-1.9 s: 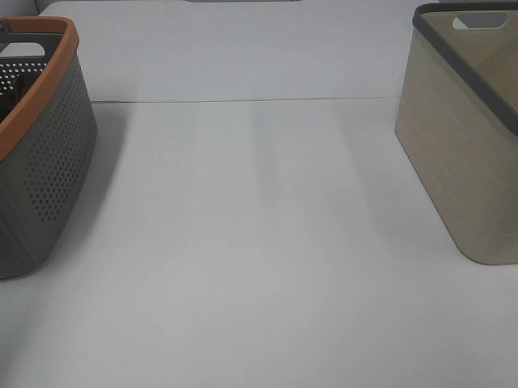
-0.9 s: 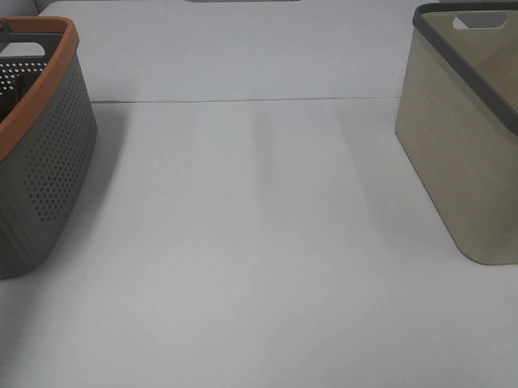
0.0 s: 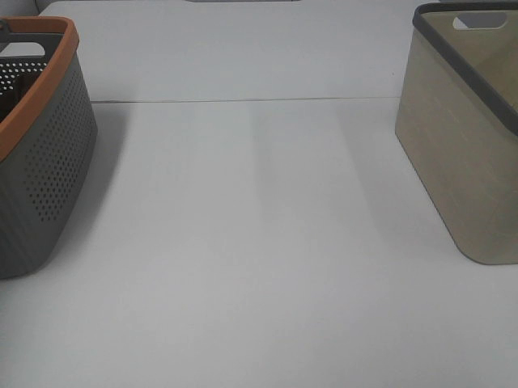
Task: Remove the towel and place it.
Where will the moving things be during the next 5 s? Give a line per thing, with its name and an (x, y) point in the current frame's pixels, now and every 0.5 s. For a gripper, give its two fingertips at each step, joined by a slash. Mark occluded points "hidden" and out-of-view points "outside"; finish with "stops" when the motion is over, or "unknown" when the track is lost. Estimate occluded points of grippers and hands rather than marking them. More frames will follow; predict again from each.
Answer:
brown towel: hidden hidden hidden hidden hidden hidden hidden hidden (20, 66) (85, 49) (148, 36)

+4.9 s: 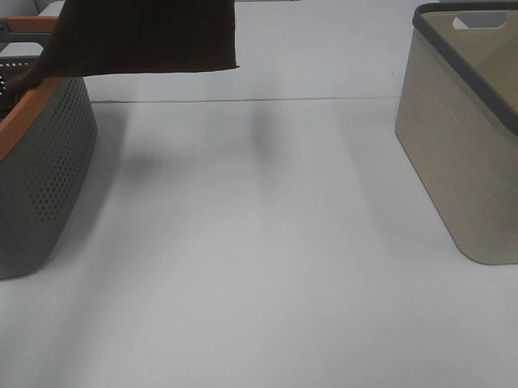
brown towel: (142, 34) (188, 48) (235, 61) (263, 66) (268, 70) (276, 72) (287, 72) (278, 73) (289, 71) (286, 72) (284, 72)
right gripper: outside outside outside (447, 97)/(488, 69) (371, 120)/(419, 82) (308, 137)/(360, 92) (297, 128)/(345, 89) (296, 128)/(343, 90) (285, 140)/(333, 100) (289, 131)/(336, 96) (294, 123)/(340, 93)

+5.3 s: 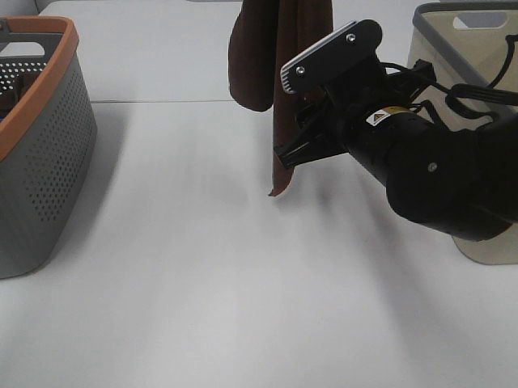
brown towel: (282, 73) (279, 73) (281, 73) (279, 74) (259, 87) (221, 95) (216, 95) (214, 89) (216, 85) (225, 92) (246, 92)
right gripper: (297, 118)/(342, 91) (296, 120)/(336, 95) (294, 107)/(332, 85) (308, 93)/(319, 87) (308, 84)/(314, 80) (268, 76)/(274, 71) (264, 46)/(270, 41) (251, 39)/(257, 34) (236, 79)/(242, 74) (253, 126)/(259, 122) (333, 50)/(340, 47)

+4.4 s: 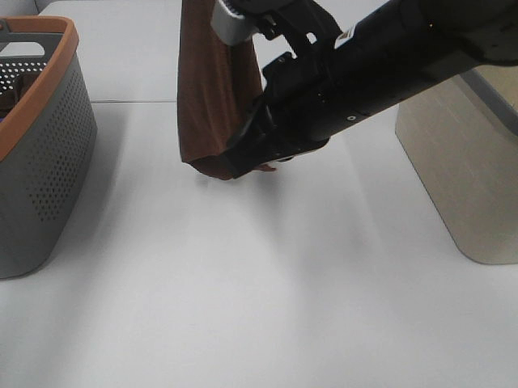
brown towel: (219, 91) (247, 97) (243, 71) (249, 80) (256, 88) (259, 131) (258, 165) (262, 190) (242, 213) (235, 219) (235, 219)
left gripper: outside outside outside outside (164, 51)/(170, 46) (148, 95)/(155, 91) (147, 169)/(155, 166) (148, 217)/(158, 214) (110, 231)/(165, 242) outside outside
right gripper: (231, 147)/(237, 143) (333, 50)/(340, 47) outside outside (349, 61)/(355, 61) (346, 120)/(352, 121) (362, 189)/(369, 190) (378, 239)/(384, 239) (374, 261)/(420, 252) outside outside

